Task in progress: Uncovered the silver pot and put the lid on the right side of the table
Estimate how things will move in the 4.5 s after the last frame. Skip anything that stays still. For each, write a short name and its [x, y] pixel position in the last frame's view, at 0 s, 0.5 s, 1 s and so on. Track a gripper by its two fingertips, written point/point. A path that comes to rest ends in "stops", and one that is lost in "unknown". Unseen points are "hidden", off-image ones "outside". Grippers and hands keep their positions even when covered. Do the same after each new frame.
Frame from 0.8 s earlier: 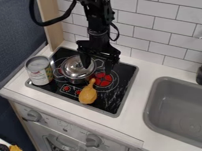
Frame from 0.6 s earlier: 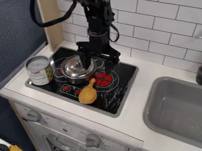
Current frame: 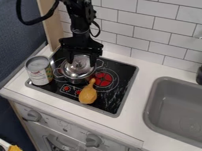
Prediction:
silver pot lid: [78, 67] [78, 67] [79, 66] [80, 65] [87, 59] [114, 55] [138, 64] [143, 73] stops
black robot gripper: [70, 64]/[92, 67] [72, 63]/[92, 66] [74, 62]/[85, 64] [76, 61]/[84, 62] [83, 55]/[91, 56] [109, 51]/[117, 52] [134, 60]/[142, 62] [140, 69]/[147, 72] [136, 70]/[149, 75] [133, 61]/[153, 67]

